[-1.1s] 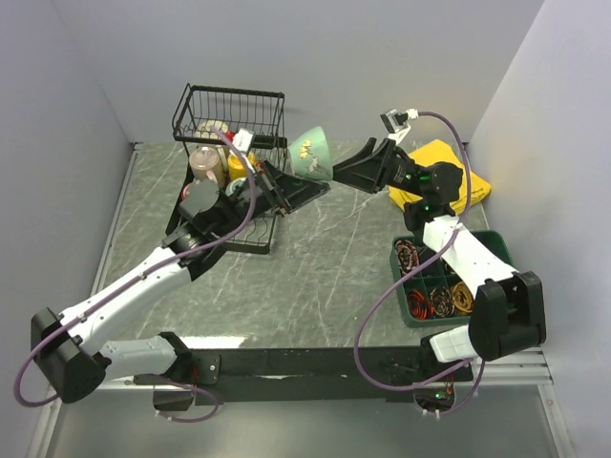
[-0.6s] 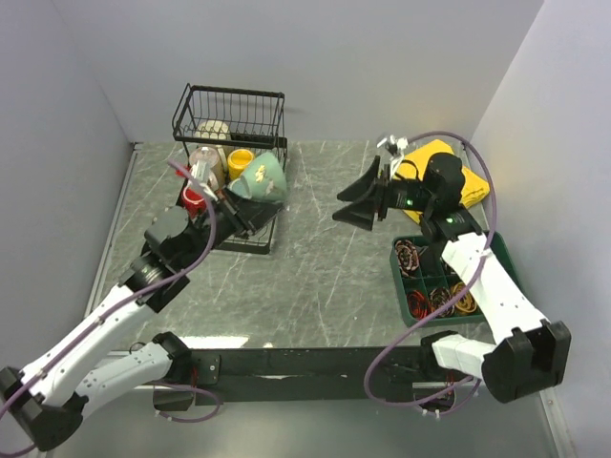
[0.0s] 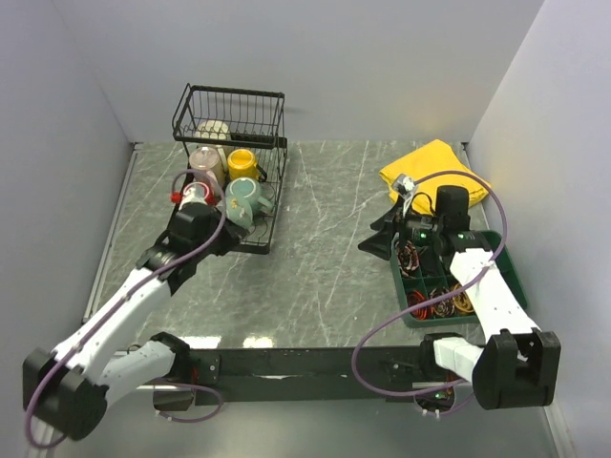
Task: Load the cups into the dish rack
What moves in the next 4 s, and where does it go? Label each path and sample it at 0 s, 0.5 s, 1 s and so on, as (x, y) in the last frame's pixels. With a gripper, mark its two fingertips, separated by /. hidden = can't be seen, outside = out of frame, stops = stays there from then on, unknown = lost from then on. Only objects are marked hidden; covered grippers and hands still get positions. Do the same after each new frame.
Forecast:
small green floral mug: (238, 216) (232, 221) stops
robot's left gripper: (245, 233)/(246, 232) (241, 226)/(243, 225) (239, 230)/(241, 229) (241, 236)/(243, 233) (237, 237)/(247, 225) (215, 217)/(239, 197) (153, 220)/(185, 211) (141, 228)/(175, 218) (143, 227)/(176, 219)
robot's right gripper: (358, 245)/(370, 226) (361, 244)/(373, 224) (365, 243)/(377, 224) (366, 243)/(378, 224) (369, 242)/(382, 223) (391, 230)/(413, 211) (440, 198)/(480, 195) (463, 193)/(506, 201) (468, 196)/(511, 206)

